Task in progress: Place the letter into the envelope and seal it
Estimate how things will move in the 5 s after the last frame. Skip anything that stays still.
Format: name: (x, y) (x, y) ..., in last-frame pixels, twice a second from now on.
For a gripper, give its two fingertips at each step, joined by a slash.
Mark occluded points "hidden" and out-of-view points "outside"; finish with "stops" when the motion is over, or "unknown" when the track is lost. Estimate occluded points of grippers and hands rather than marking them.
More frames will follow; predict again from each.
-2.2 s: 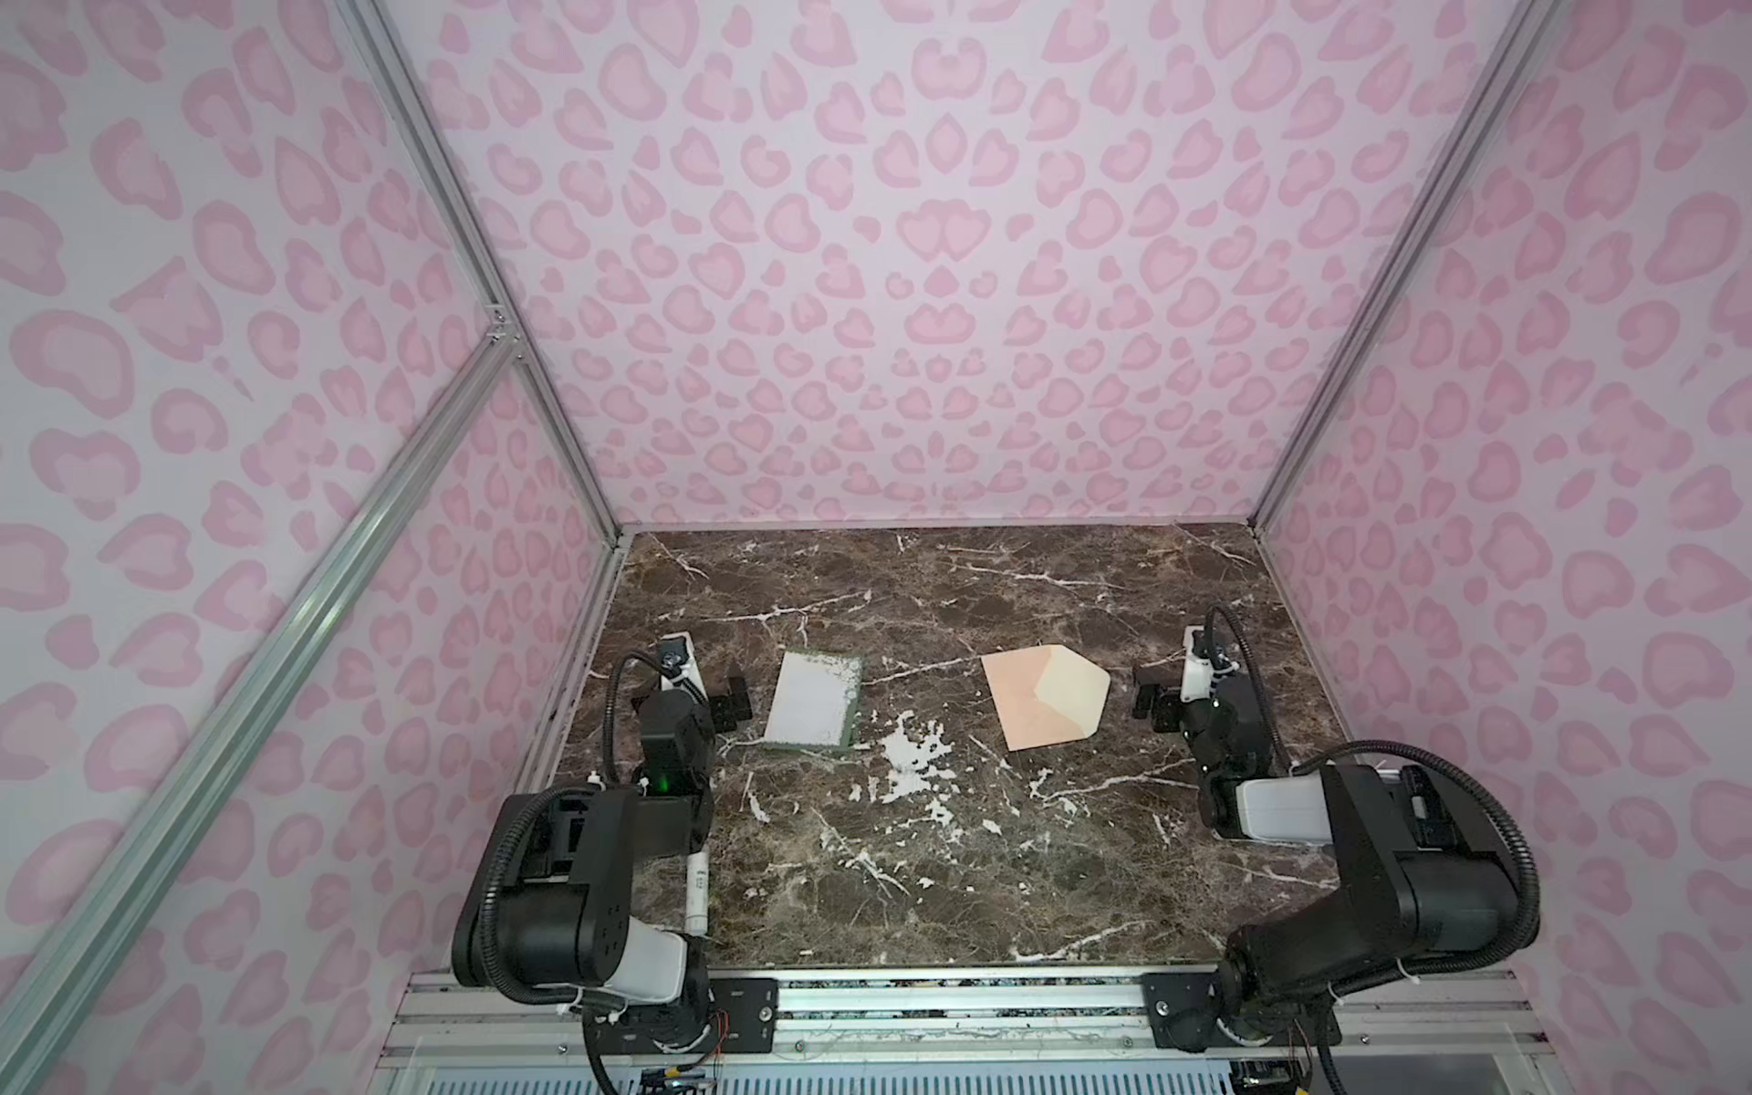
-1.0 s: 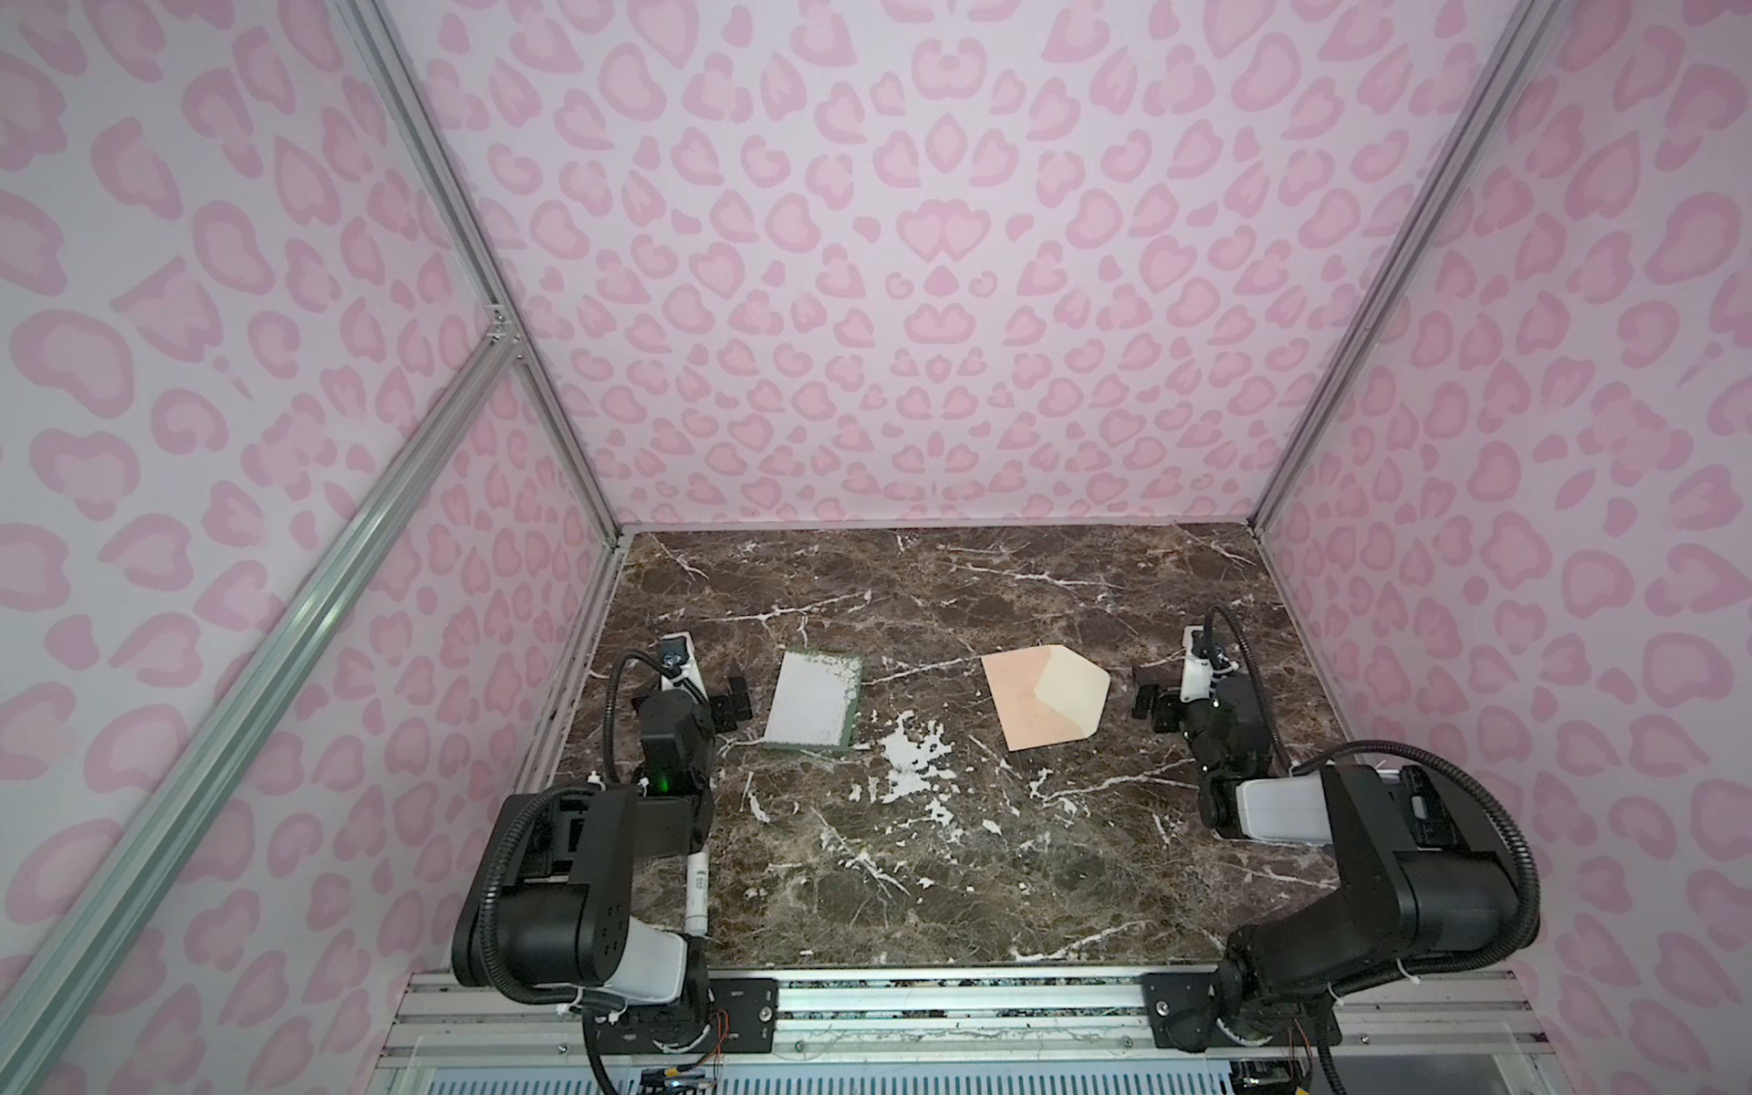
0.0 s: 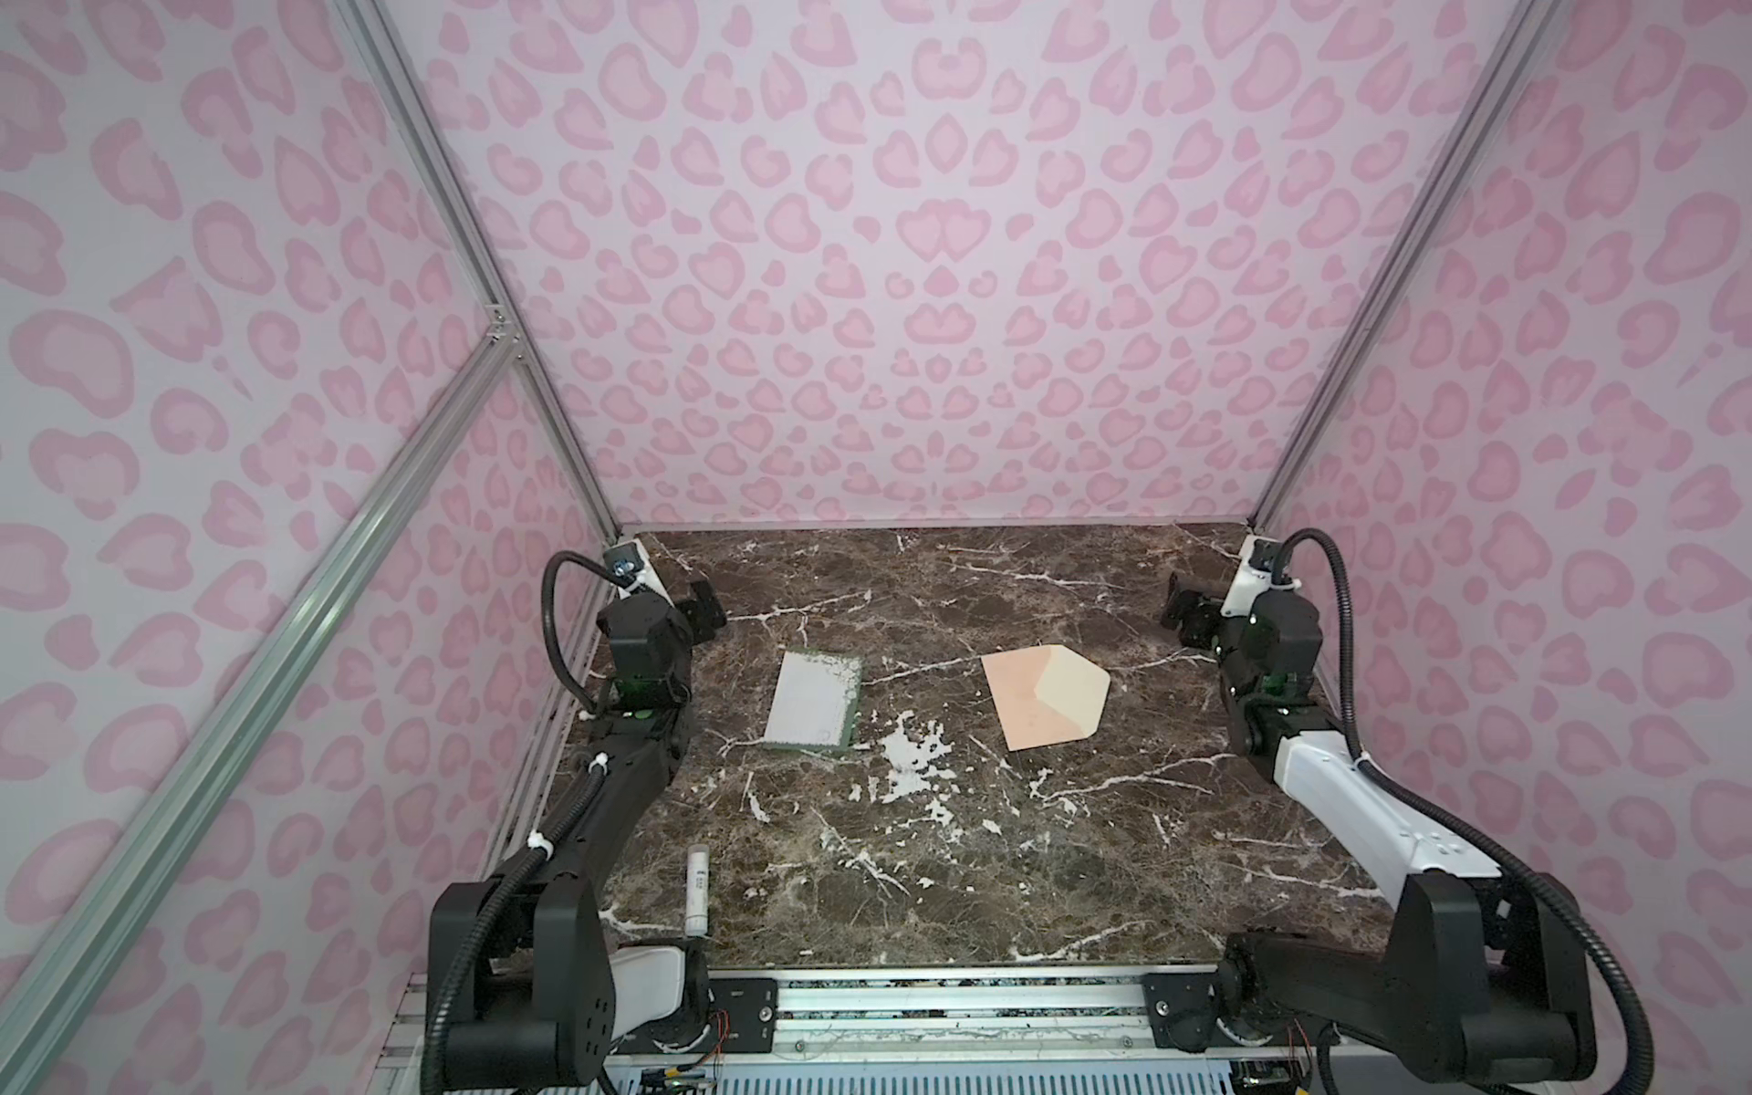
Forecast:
white letter with green border: (813, 701) (813, 701) (813, 701) (813, 701) (813, 701) (813, 701) (813, 701) (814, 699) (815, 697) (852, 670) (934, 639)
robot's left gripper: (635, 593)/(699, 573) (730, 618)/(786, 609) (798, 697)/(848, 691) (793, 707)/(848, 695) (783, 719)/(836, 701) (769, 715)/(823, 697) (776, 716)/(828, 701) (776, 715)/(828, 702) (773, 712)/(826, 698) (766, 703)/(820, 689) (772, 656)/(828, 665)
robot's right gripper: (1174, 578)/(1242, 589) (1137, 630)/(1190, 651) (1094, 674)/(1133, 696) (1072, 673)/(1110, 694) (969, 685)/(998, 700) (883, 701)/(903, 716) (849, 721)/(867, 734) (834, 727)/(851, 739) (837, 730)/(845, 736) (865, 696)/(866, 697) (960, 649)/(961, 648)

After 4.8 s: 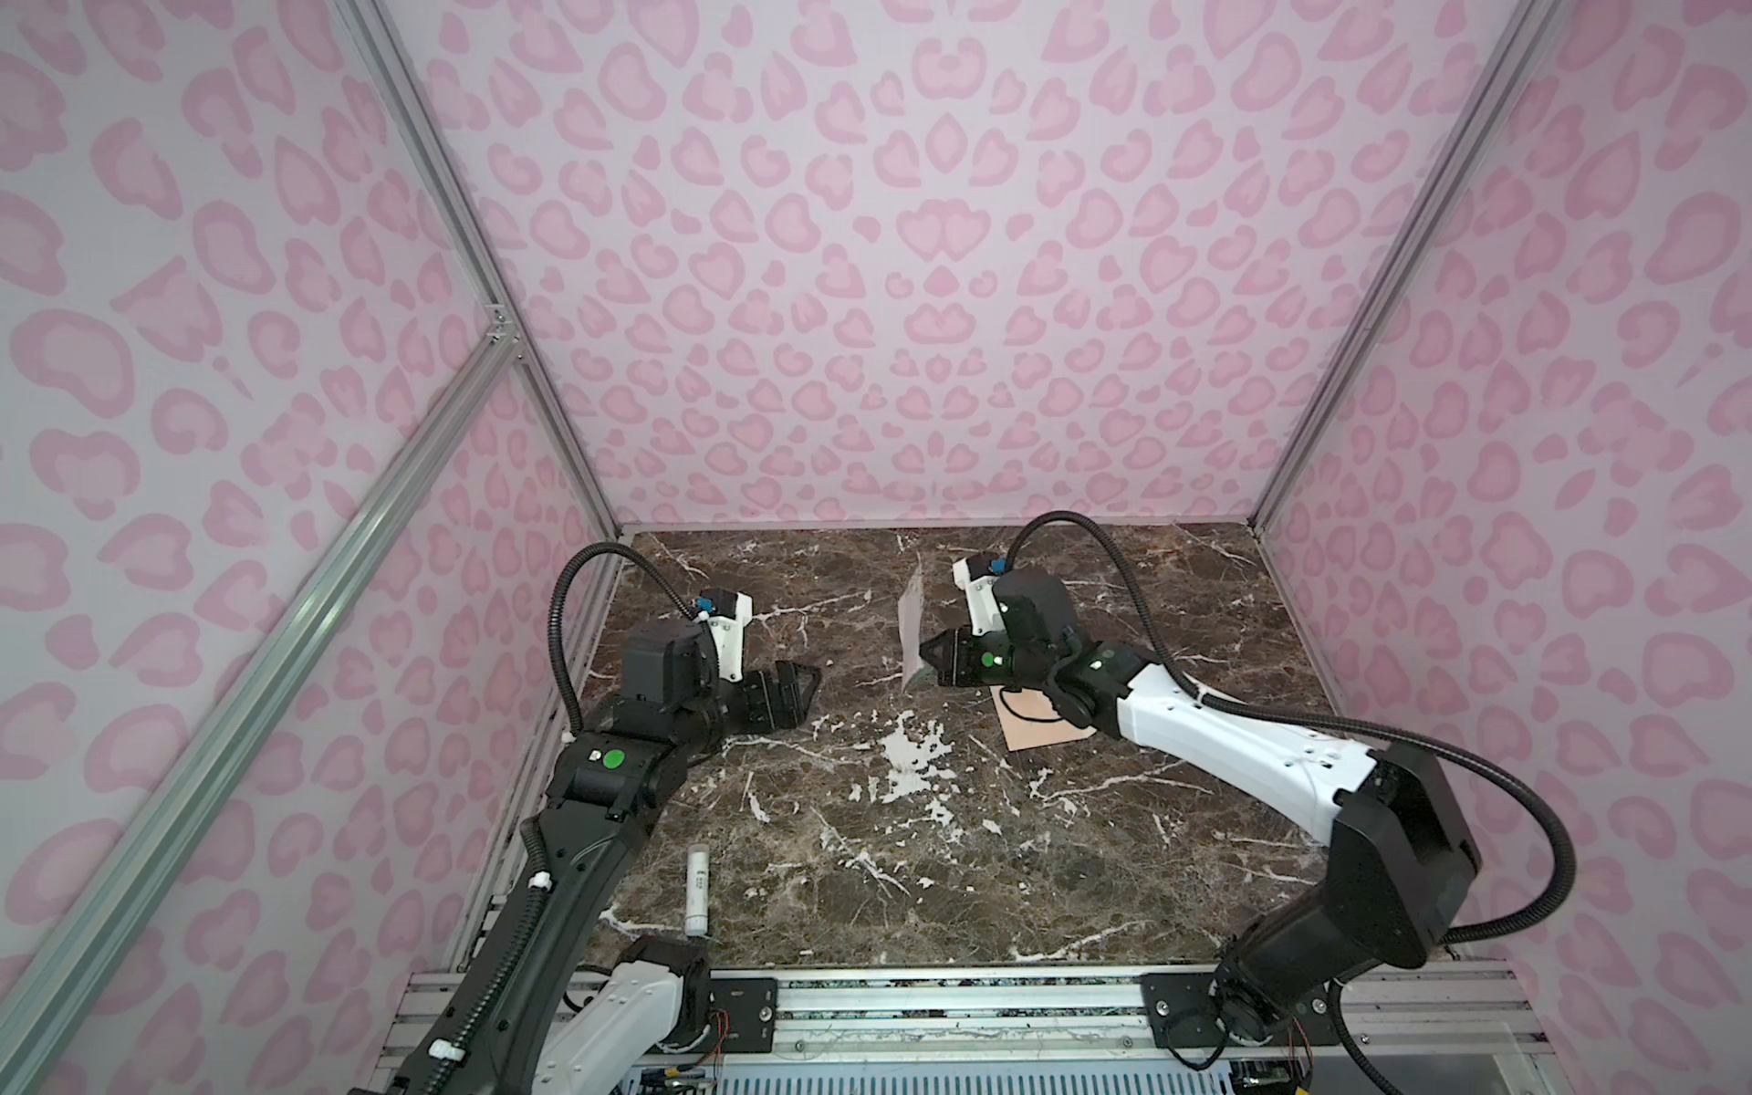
white letter with green border: (912, 627) (964, 670) (977, 721) (992, 771) (996, 813) stops
robot's left gripper: (763, 677)/(819, 674) (808, 635)/(860, 677) (851, 648)/(890, 713) (898, 675)/(925, 740) (938, 702)/(962, 757) (913, 717)/(947, 751) (905, 792)/(938, 785) (913, 801)/(945, 790) stops
robot's right gripper: (920, 650)/(921, 650) (1008, 685)/(1009, 684) (1024, 704)/(1024, 703) (1028, 710)/(1029, 709) (1029, 714)/(1029, 713) (1059, 738)/(1073, 731) (1052, 753)/(1076, 753) (1029, 754)/(1055, 752) (1020, 769)/(1040, 767) (1024, 770)/(1031, 770) (1025, 780)/(1031, 780)

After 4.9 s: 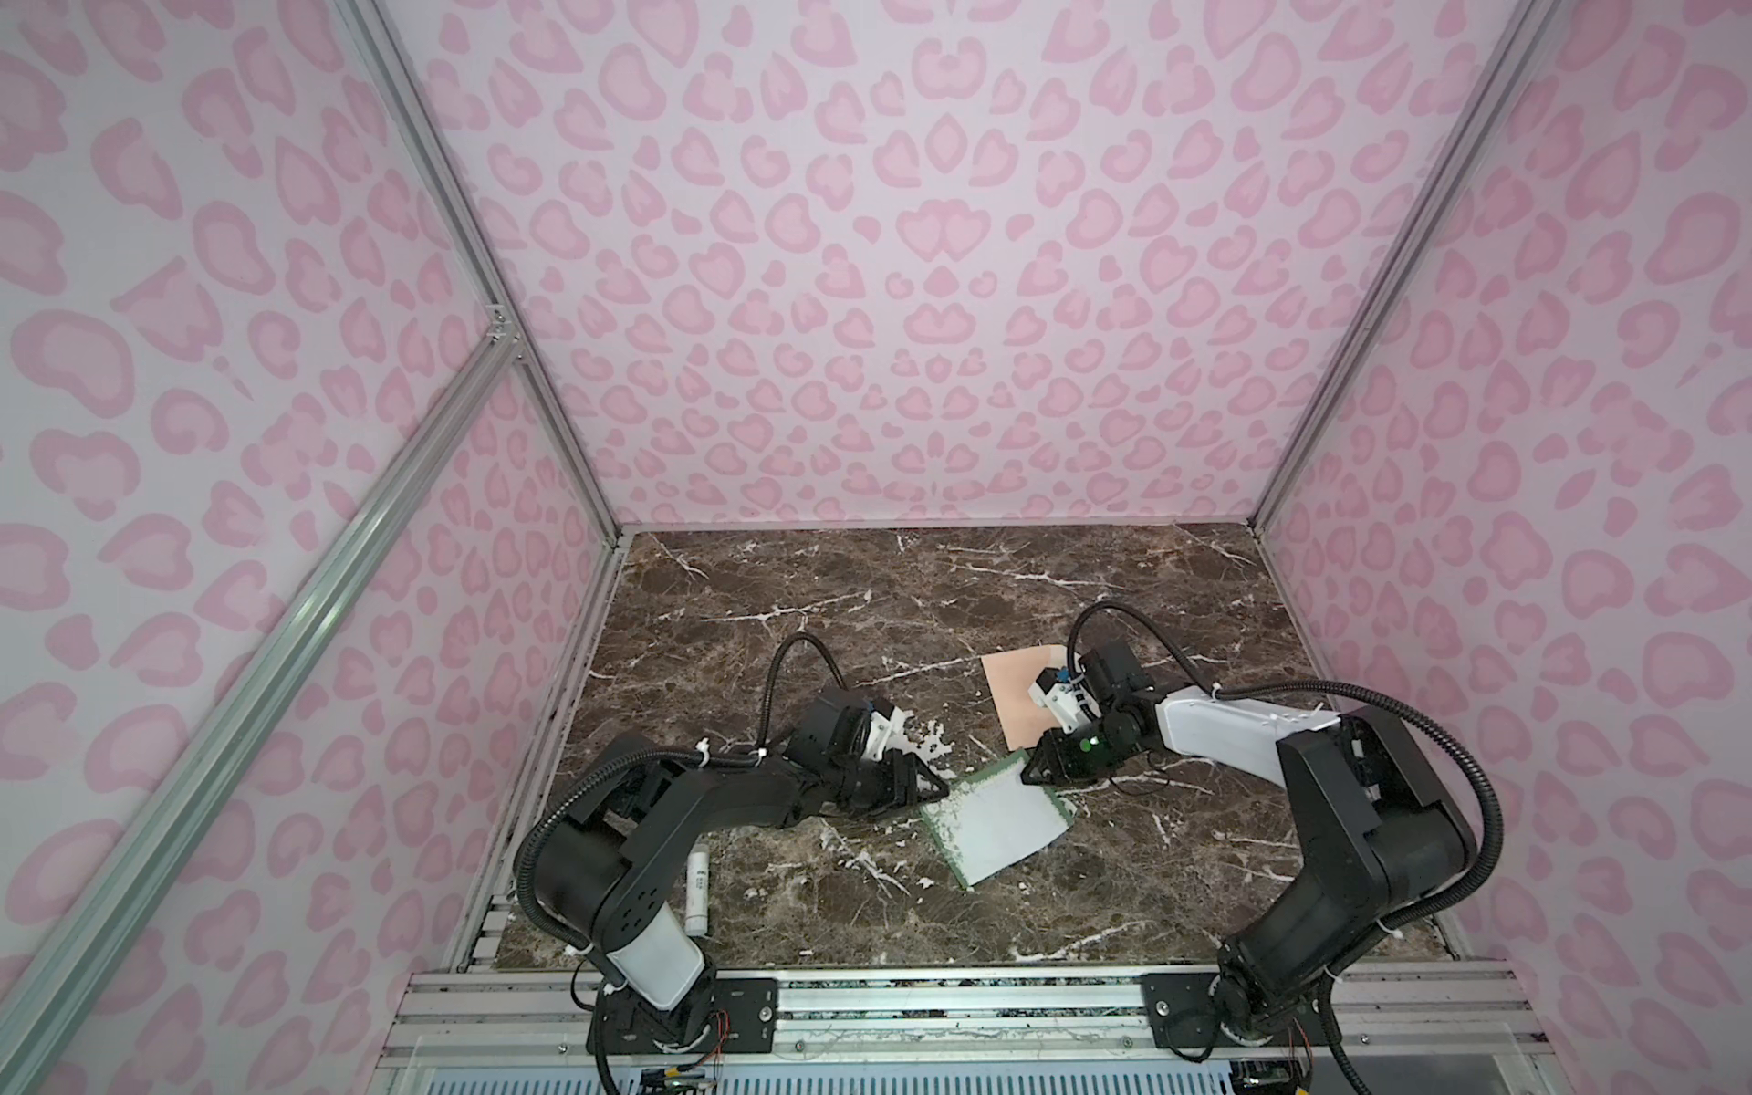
white letter with green border: (996, 819) (1010, 762) (1016, 715) (1010, 696) (1000, 701) (987, 710) (976, 715) (970, 716) (966, 715) stops
robot's left gripper: (923, 803)/(948, 793) (924, 778)/(956, 770) (896, 720)/(940, 736) (926, 689)/(956, 719) (951, 679)/(957, 691) (955, 682)/(955, 682) (944, 689)/(944, 690) (936, 691)/(937, 691) (935, 684)/(936, 684) (938, 676)/(938, 677) (942, 671)/(942, 672)
robot's right gripper: (1022, 779)/(1032, 779) (1029, 748)/(1031, 748) (1048, 681)/(1049, 680) (1052, 666)/(1053, 665) (1051, 667)/(1051, 666) (1050, 673)/(1051, 672) (1093, 662)/(1106, 659) (1048, 682)/(1057, 677) (1031, 693)/(1038, 686) (1016, 709)/(1022, 698) (998, 718)/(1006, 703)

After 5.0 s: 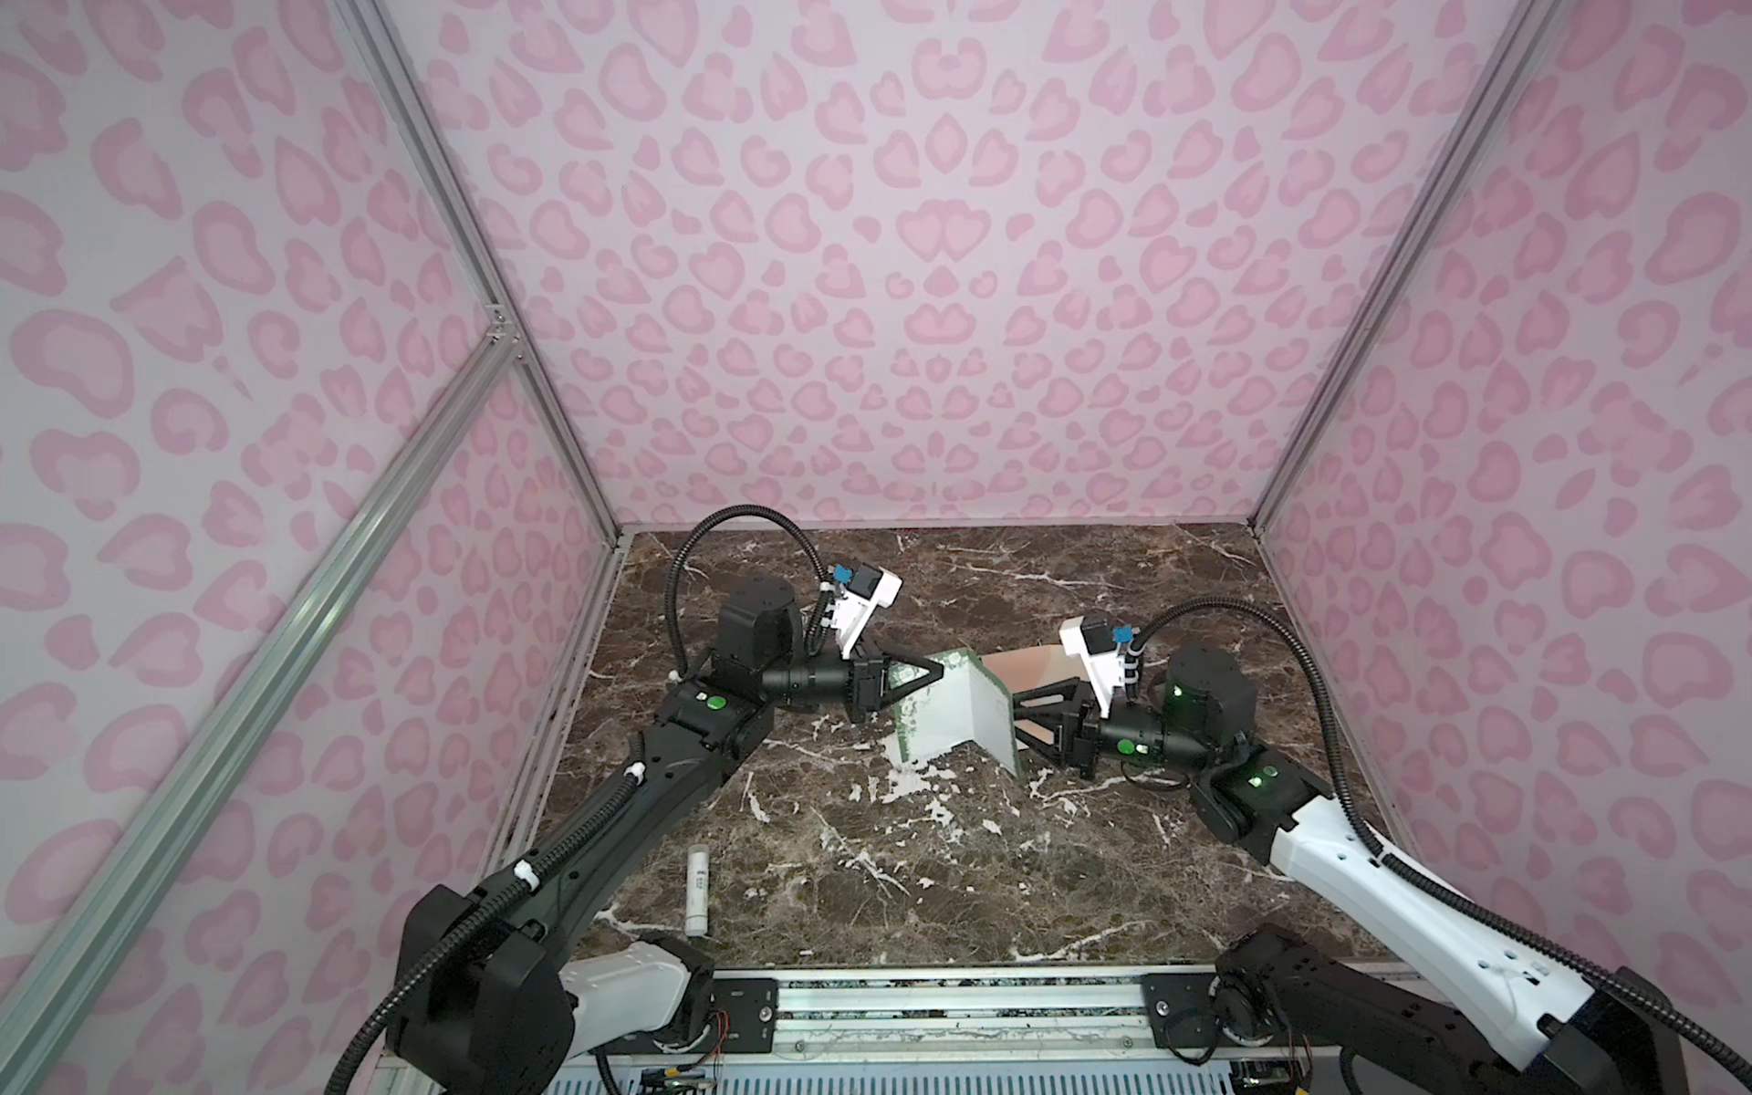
white letter with green border: (955, 709) (945, 712) (945, 720) (950, 732) (953, 740) (953, 739) (966, 734) (985, 745) (975, 778) (964, 782) (955, 792)
robot's left gripper: (942, 671)/(942, 672) (944, 676)/(944, 676) (951, 679)/(952, 679) (962, 693)/(962, 694) (963, 697)/(963, 698) (961, 698)/(962, 699) (929, 668)/(942, 697) (907, 702)/(923, 758) (944, 703)/(953, 754) (959, 717)/(965, 756) (970, 735)/(971, 736)
robot's right gripper: (998, 718)/(1006, 703) (984, 718)/(994, 699) (976, 722)/(987, 700) (975, 722)/(988, 696) (972, 731)/(977, 713) (975, 721)/(975, 721) (988, 721)/(989, 720) (998, 733)/(999, 732) (981, 765)/(981, 763) stops

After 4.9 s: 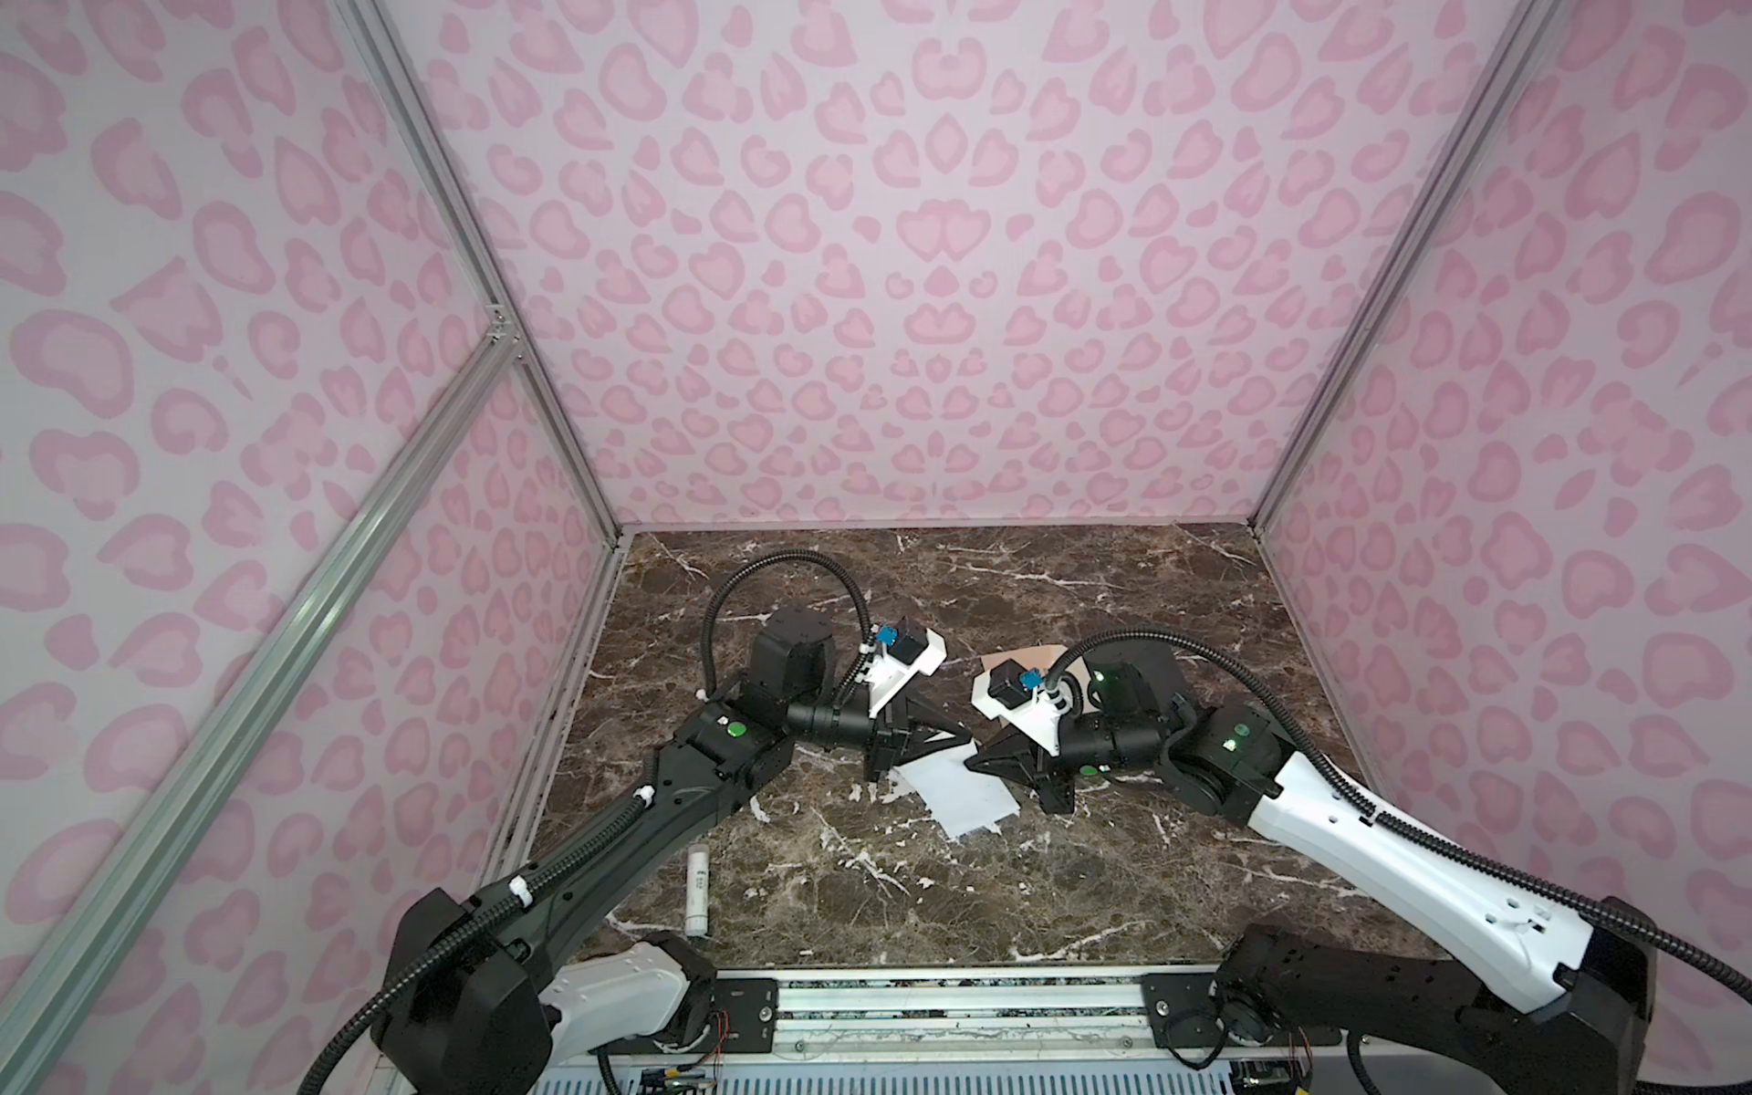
white letter with green border: (955, 791) (955, 793) (952, 787) (948, 778) (946, 769) (948, 764) (955, 764) (938, 687) (920, 609) (921, 590) (926, 586)
robot's left gripper: (969, 735)/(969, 737) (964, 738)/(964, 739) (962, 739)/(962, 740) (957, 735)/(958, 736) (956, 733)/(956, 735) (944, 709)/(948, 719) (950, 721)/(952, 727) (933, 686)/(934, 687) (879, 576)/(880, 576) stops
robot's right gripper: (967, 765)/(967, 764) (963, 774)/(965, 751) (954, 759)/(954, 757) (970, 770)/(971, 766) (982, 780)/(982, 779) (984, 772)/(984, 771) (981, 775)/(982, 774) (1005, 770)/(1016, 738) (1007, 700)/(1024, 689) (975, 646)/(978, 647) (943, 614)/(939, 620)

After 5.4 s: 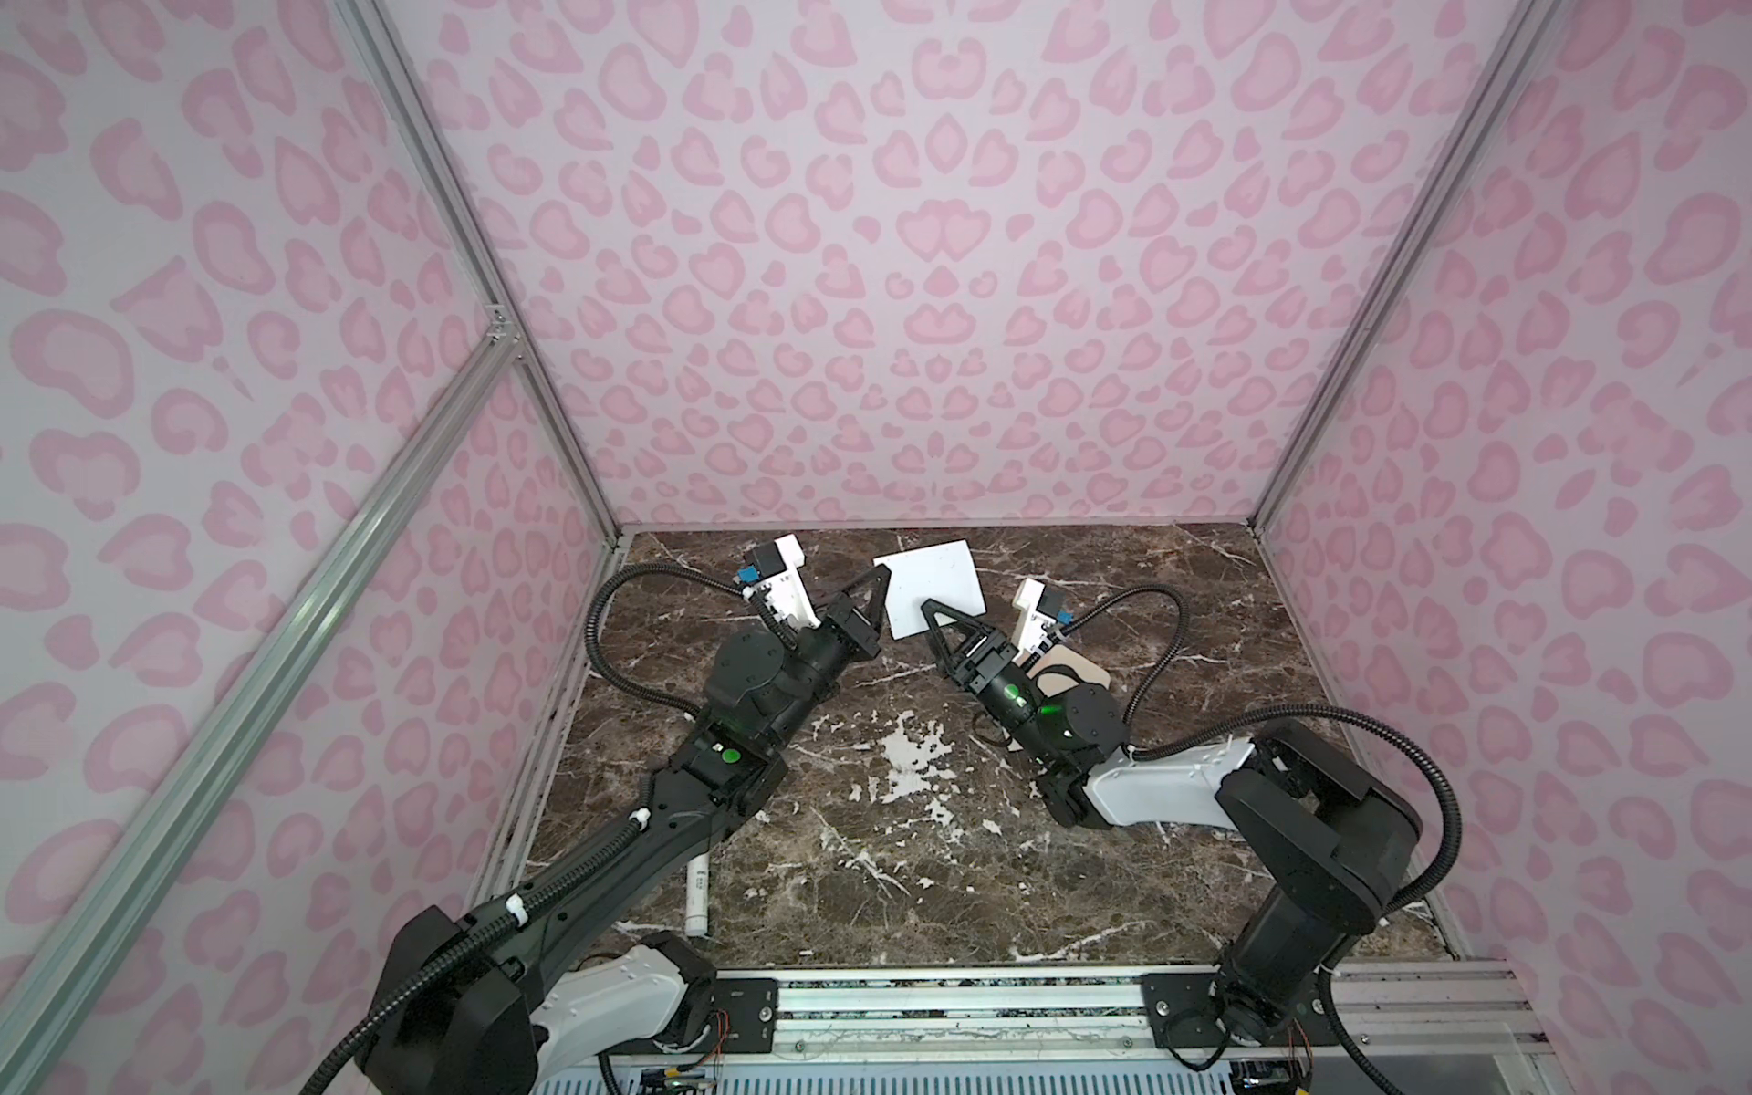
white letter with green border: (928, 589) (936, 590) (919, 596) (861, 652) (857, 681) (853, 711) stops
robot's left gripper: (887, 569)/(888, 569) (885, 574)/(886, 574) (795, 594)/(844, 591) (751, 637)/(811, 637) (742, 651)/(804, 650) (746, 656)/(807, 656) (743, 658)/(804, 659) (761, 673)/(812, 669) (854, 701)/(901, 695) (897, 700)/(939, 693) (917, 691)/(957, 684)
robot's right gripper: (928, 603)/(922, 609) (933, 597)/(933, 598) (918, 589)/(918, 589) (862, 672)/(862, 672) (851, 715)/(852, 715) (848, 717)/(865, 718) (854, 703)/(899, 698) (946, 686)/(991, 681) (1074, 676)/(1117, 685) (1091, 686)/(1122, 700) (1090, 680)/(1113, 692)

